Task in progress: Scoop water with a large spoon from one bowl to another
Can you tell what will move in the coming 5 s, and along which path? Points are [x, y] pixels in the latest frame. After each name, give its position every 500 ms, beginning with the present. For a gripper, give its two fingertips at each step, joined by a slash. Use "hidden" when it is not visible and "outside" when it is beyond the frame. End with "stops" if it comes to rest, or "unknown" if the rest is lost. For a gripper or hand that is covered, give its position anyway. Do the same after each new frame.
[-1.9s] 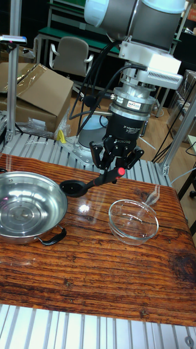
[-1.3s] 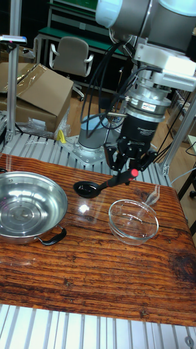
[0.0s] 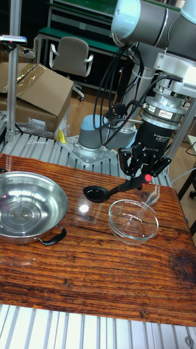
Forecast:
black ladle with red accents: [117, 189] [115, 189] [116, 190] [116, 191] [123, 190] [131, 188] [140, 194] [149, 200] [158, 206] [166, 210] [174, 215]
black two-finger gripper: [128, 189]/[140, 190] [126, 189]/[138, 189] [128, 189]/[140, 189] [130, 190]/[141, 190] [137, 189]/[148, 189] [145, 188]/[156, 188] [154, 194]/[166, 194] [164, 200]/[175, 200] [173, 206]/[184, 206] [181, 211]/[190, 211] [190, 217]/[195, 216]

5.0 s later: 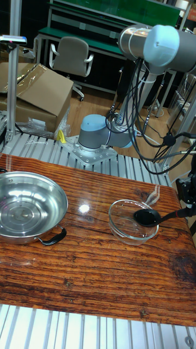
black ladle with red accents: [174, 215] [174, 213] [174, 211] [174, 209] [174, 206] [174, 203] [175, 200] [177, 197] [178, 194] [180, 193] [179, 193]
black two-finger gripper: [190, 217]/[195, 216] [190, 215]/[195, 214] [191, 213]/[195, 212] [191, 211]/[195, 210] [190, 208]/[195, 206] [189, 205]/[195, 202] [189, 202]/[195, 199] [190, 199]/[195, 196] [192, 196]/[195, 193] stops

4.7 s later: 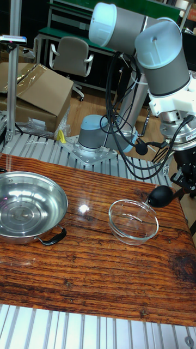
black ladle with red accents: [181, 192] [177, 193] [173, 194] [162, 197] [149, 198] [133, 196] [117, 193] [105, 193] [101, 197] [97, 201] [95, 204]
black two-finger gripper: [195, 195]/[195, 191] [191, 195]/[195, 192] [187, 196]/[195, 193] [178, 198]/[188, 195] [165, 197]/[176, 195] [148, 195]/[159, 193] [128, 193]/[139, 192] [114, 193]/[126, 193] [109, 198]/[121, 199] [104, 204]/[116, 204] [101, 208]/[113, 209]

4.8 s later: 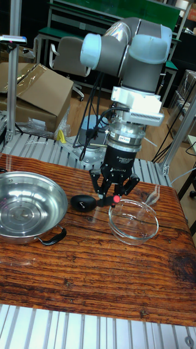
black ladle with red accents: [95, 203] [95, 205] [94, 207] [94, 208] [95, 208] [95, 208] [95, 208] [93, 223] [91, 239] stops
black two-finger gripper: [101, 207]/[113, 207] [101, 211]/[114, 211] [102, 215]/[114, 215] [102, 219]/[114, 219] [104, 219]/[116, 218] [104, 219]/[116, 218] [104, 219]/[116, 217] [104, 218]/[116, 217] [104, 214]/[114, 213] [103, 205]/[109, 205] [103, 198]/[106, 198]

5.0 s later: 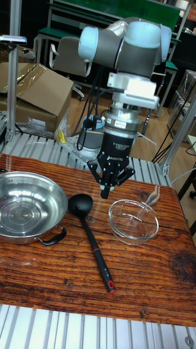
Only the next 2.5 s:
black two-finger gripper: [103, 198]/[106, 198] [102, 195]/[105, 196] [102, 193]/[104, 193] [102, 192]/[104, 192] [102, 193]/[105, 193] [103, 194]/[105, 195]

